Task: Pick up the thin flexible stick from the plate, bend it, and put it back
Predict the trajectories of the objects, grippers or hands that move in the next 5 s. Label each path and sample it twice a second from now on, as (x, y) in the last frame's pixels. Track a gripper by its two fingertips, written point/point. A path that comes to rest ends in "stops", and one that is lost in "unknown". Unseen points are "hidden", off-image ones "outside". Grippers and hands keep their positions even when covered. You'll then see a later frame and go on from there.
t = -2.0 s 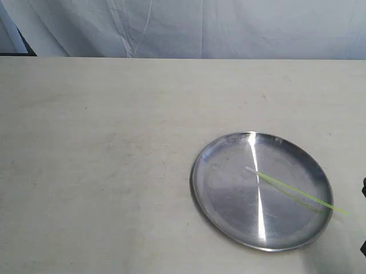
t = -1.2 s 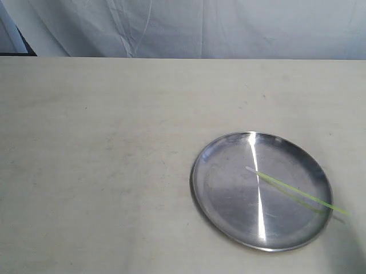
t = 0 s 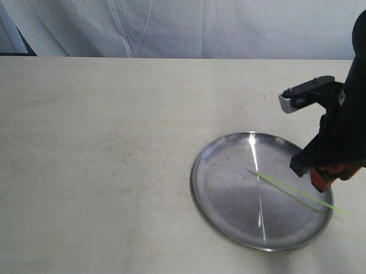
thin green glow stick: (297, 190) (297, 190) (296, 191) (293, 193) (290, 192) (290, 192) (292, 190) (294, 180) (280, 143) (265, 123) (262, 193)
robot's right gripper: (318, 190)/(344, 176) (302, 186)/(327, 171) (302, 217)/(321, 203) (311, 212)/(312, 212) (298, 191)/(318, 177) (299, 212)/(325, 192) (302, 227)/(324, 210) (311, 214)/(313, 213) (294, 159)/(296, 158) (274, 162)/(276, 161) (262, 244)/(264, 242)

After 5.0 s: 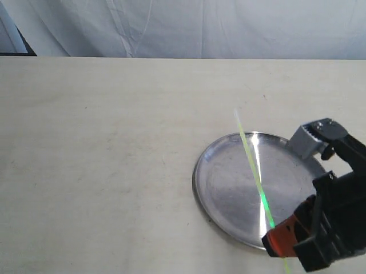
thin green glow stick: (262, 193) (249, 190) (238, 180) (225, 165) (218, 173) (214, 170) (213, 158) (213, 152) (216, 147) (218, 145) (213, 162)
robot's left gripper: outside (67, 68)/(68, 68) (104, 69)/(104, 69) (121, 99)/(123, 91) (198, 123)/(207, 112) (222, 121)/(240, 114) (244, 110)/(246, 110) (243, 106)/(244, 106) (247, 102)/(248, 103) (248, 96)/(250, 96) (234, 122)/(236, 123)
robot's right gripper: (262, 244)/(264, 242) (242, 249)/(244, 247) (228, 236)/(229, 234) (206, 219)/(208, 218) (199, 233)/(201, 232) (196, 241)/(198, 239) (191, 228)/(203, 216) (199, 207)/(202, 205) (193, 203)/(213, 191) (192, 204)/(210, 196) (187, 231)/(187, 230)

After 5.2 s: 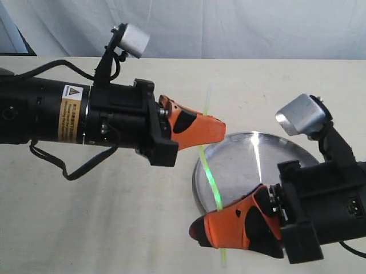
thin green glow stick: (210, 174) (224, 144) (218, 147) (220, 157) (234, 150) (234, 153) (230, 158) (226, 163) (225, 164) (224, 166) (228, 150)
robot's left gripper: (229, 135)/(230, 136) (247, 91)/(248, 92) (229, 116)/(230, 118) (222, 125)/(223, 126) (252, 124)/(253, 125) (223, 111)/(224, 112) (221, 127)/(222, 128) (214, 145)/(215, 146) (250, 105)/(251, 106) (227, 134)/(228, 135) (245, 121)/(246, 122)
robot's right gripper: (190, 228)/(190, 227) (199, 211)/(200, 211) (202, 190)/(203, 189) (199, 194)/(200, 193) (239, 165)/(240, 165) (227, 197)/(228, 196) (223, 197)/(224, 196) (227, 184)/(228, 184) (237, 219)/(238, 218) (209, 203)/(210, 202) (243, 213)/(244, 212)

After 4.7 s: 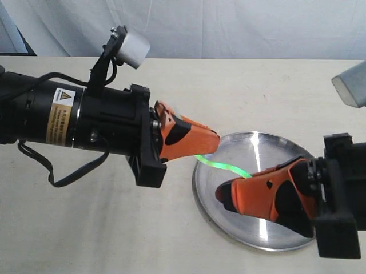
thin green glow stick: (224, 166) (230, 140) (219, 158) (225, 152) (235, 156) (264, 161) (258, 192) (261, 188) stops
robot's left gripper: (225, 145)/(225, 146) (251, 96)/(251, 97) (219, 136)/(220, 137) (258, 117)/(259, 118) (237, 105)/(245, 117) (252, 70)/(259, 87) outside outside outside outside outside
robot's right gripper: (215, 194)/(216, 193) (230, 206)/(231, 205) (206, 184)/(207, 183) (237, 191)/(237, 191) (239, 211)/(239, 210) (286, 194)/(287, 193) (259, 204)/(284, 195) (286, 169)/(287, 169) (302, 152)/(302, 152) outside (357, 191)/(357, 191)

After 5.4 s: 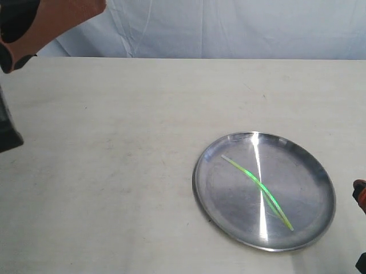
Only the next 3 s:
robot's left gripper: outside (13, 23)/(13, 24) outside outside outside stops

